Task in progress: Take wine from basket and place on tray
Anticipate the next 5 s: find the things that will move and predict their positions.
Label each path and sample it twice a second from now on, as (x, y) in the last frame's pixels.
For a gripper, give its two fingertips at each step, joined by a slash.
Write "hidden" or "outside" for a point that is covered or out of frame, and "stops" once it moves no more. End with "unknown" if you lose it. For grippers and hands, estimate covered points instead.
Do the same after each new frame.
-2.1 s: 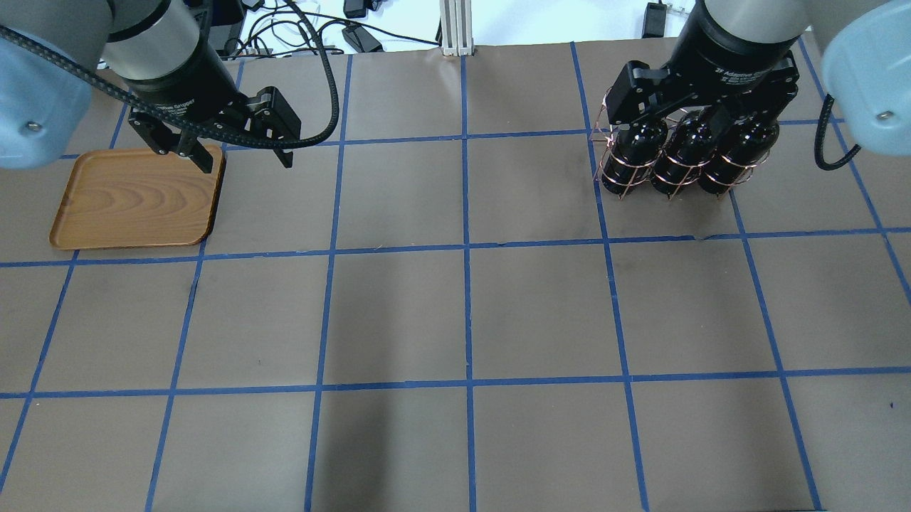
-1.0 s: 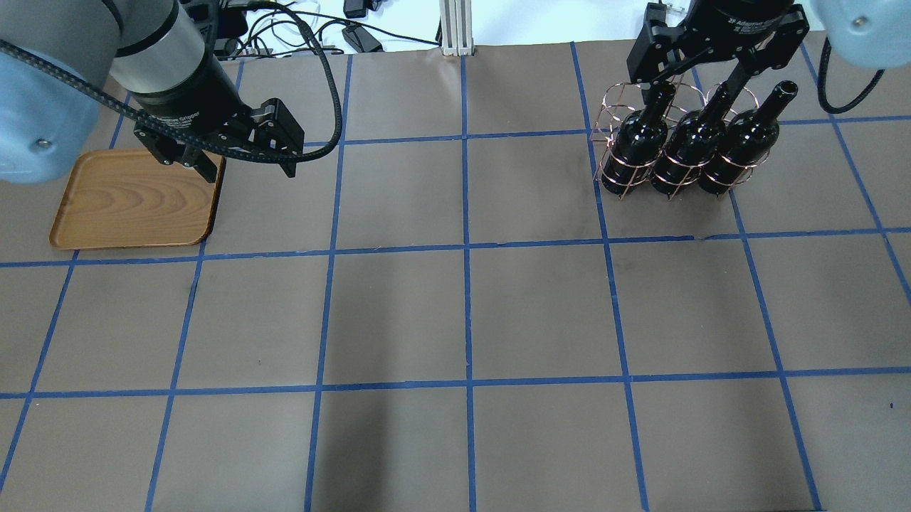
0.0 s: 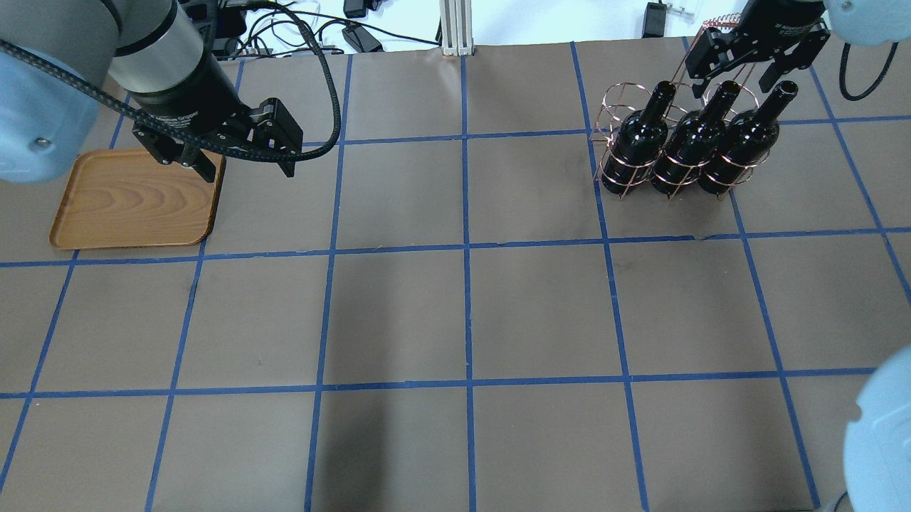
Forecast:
dark wine bottle: (692, 145) (692, 145) (692, 145) (692, 145) (694, 140) (714, 113) (734, 122) (650, 165) (549, 210) (458, 251) (416, 269)
robot's left gripper: (215, 176)/(287, 171) (215, 176)/(288, 171) (215, 176)/(287, 172) (213, 176)/(286, 171) (212, 176)/(285, 171) (212, 175)/(285, 170) (210, 175)/(283, 169) (188, 168)/(261, 162) (150, 159)/(223, 155) (105, 148)/(179, 142) (73, 147)/(147, 142)
robot's right gripper: (701, 89)/(765, 84) (697, 96)/(752, 92) (701, 102)/(736, 100) (704, 103)/(731, 101) (709, 98)/(730, 96) (733, 63)/(757, 60) (760, 63)/(787, 61) (687, 121)/(715, 121) (547, 163)/(572, 164) (449, 209)/(472, 211) (401, 234)/(424, 237)

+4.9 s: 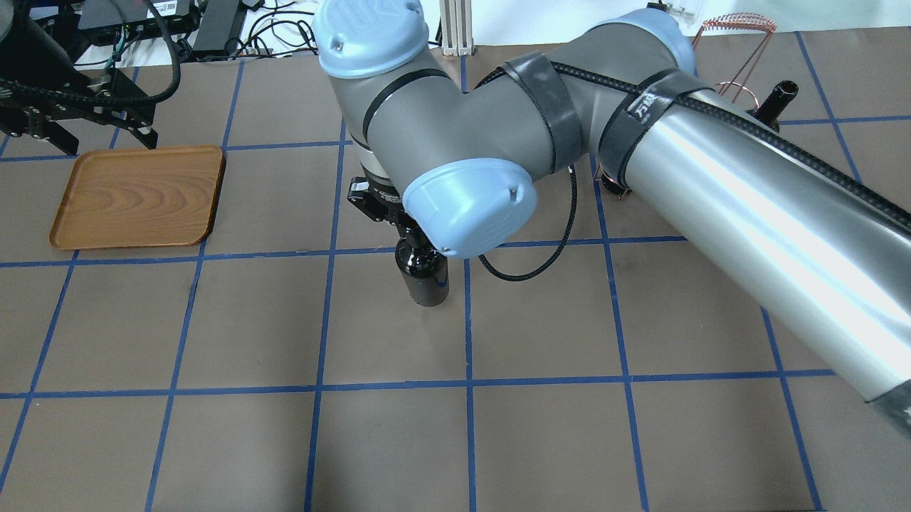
dark wine bottle: (421, 266) (399, 279) (393, 283) (382, 287) (362, 283) (348, 281) (344, 285) stops
robot's left gripper: (77, 147)/(151, 142) (68, 148)/(142, 143) (70, 148)/(144, 143) (72, 149)/(145, 144) (73, 150)/(147, 144) (77, 150)/(149, 145) (75, 150)/(148, 144) (74, 150)/(147, 144) (76, 150)/(148, 144) (117, 150)/(189, 147) (237, 185)/(307, 181)
robot's right gripper: (408, 229)/(431, 232) (383, 246)/(406, 249) (377, 250)/(400, 253) (367, 259)/(389, 264) (346, 251)/(369, 257) (328, 256)/(350, 262) (327, 261)/(349, 267) (302, 249)/(355, 265) (305, 213)/(375, 233) (435, 170)/(513, 179) (589, 149)/(676, 147)

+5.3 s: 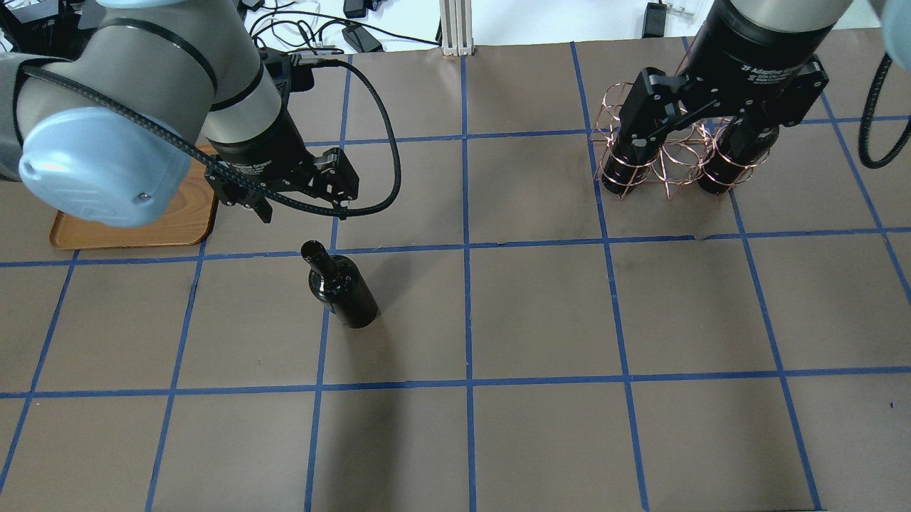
dark wine bottle: (342, 287) (342, 287) (342, 287) (342, 287) (342, 282) (318, 252) (269, 201) (192, 161) (145, 154) (121, 158) (108, 166)
robot's left gripper: (270, 217)/(338, 214) (281, 261)/(347, 260) (283, 272)/(346, 271) (298, 274)/(334, 273) (307, 272)/(328, 271) (291, 239)/(312, 239) (222, 185)/(243, 184) (129, 138)/(149, 138) (71, 127)/(90, 129) (44, 132)/(62, 134) (29, 143)/(46, 145)
robot's right gripper: (641, 155)/(729, 149) (646, 145)/(734, 139) (645, 118)/(732, 111) stops

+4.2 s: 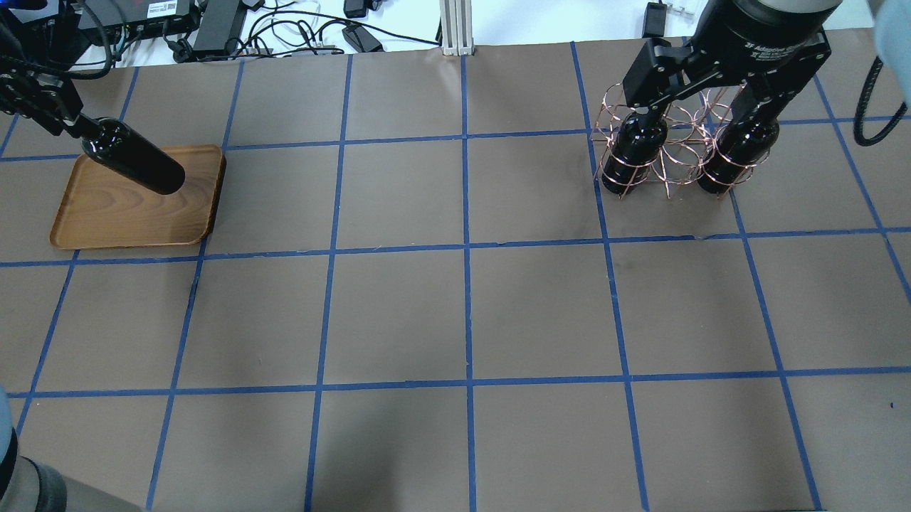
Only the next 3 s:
dark wine bottle: (130, 154) (116, 161) (103, 169) (101, 172) (103, 174) (105, 171) (105, 167)
robot's left gripper: (57, 129)/(76, 131) (36, 138)/(53, 141) (27, 145)/(44, 147) (27, 144)/(44, 147) (32, 148)/(48, 150) (7, 137)/(52, 143) (9, 121)/(69, 126)

